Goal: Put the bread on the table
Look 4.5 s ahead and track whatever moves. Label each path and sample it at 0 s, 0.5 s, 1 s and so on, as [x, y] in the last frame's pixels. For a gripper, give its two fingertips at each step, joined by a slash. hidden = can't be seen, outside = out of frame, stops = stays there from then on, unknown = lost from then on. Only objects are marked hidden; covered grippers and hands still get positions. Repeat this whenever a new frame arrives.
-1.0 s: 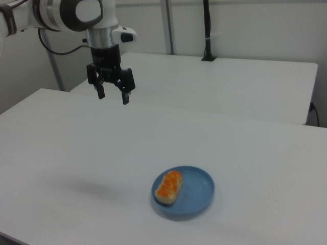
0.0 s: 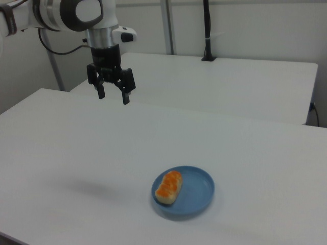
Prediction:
golden bread roll: [169, 187] [169, 187] [169, 187] [169, 187] [165, 175] [160, 157] [155, 138] [154, 134] [154, 136] [153, 139]
gripper: [126, 103]/[104, 99] [152, 130]/[128, 126] [180, 168]/[155, 164] [186, 188]/[164, 185] [178, 188]/[168, 187] [174, 179]/[171, 179] [160, 134]/[158, 133] [153, 136]/[149, 135] [157, 127]/[138, 126] [140, 103]/[119, 100]

